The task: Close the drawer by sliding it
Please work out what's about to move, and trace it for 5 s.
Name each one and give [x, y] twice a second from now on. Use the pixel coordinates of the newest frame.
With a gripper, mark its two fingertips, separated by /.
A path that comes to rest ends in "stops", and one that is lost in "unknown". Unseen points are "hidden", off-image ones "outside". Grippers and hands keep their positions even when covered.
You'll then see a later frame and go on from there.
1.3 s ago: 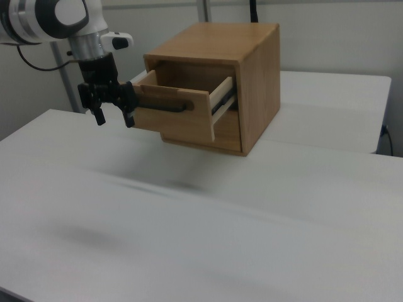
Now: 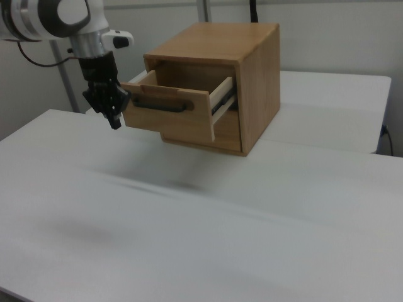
wooden drawer with black handle: [183, 101] [184, 100] [184, 100] [186, 98] [192, 90] [199, 82] [205, 75] stops
gripper: [118, 127]/[117, 127] [129, 137]/[128, 137] [148, 137]/[147, 136] [159, 122]/[158, 122] [179, 104]/[178, 104] [191, 91]/[190, 91] [193, 89]/[192, 89] [171, 112]/[170, 112] [128, 126]/[127, 126] [123, 122]/[111, 121] [130, 122]/[103, 119]

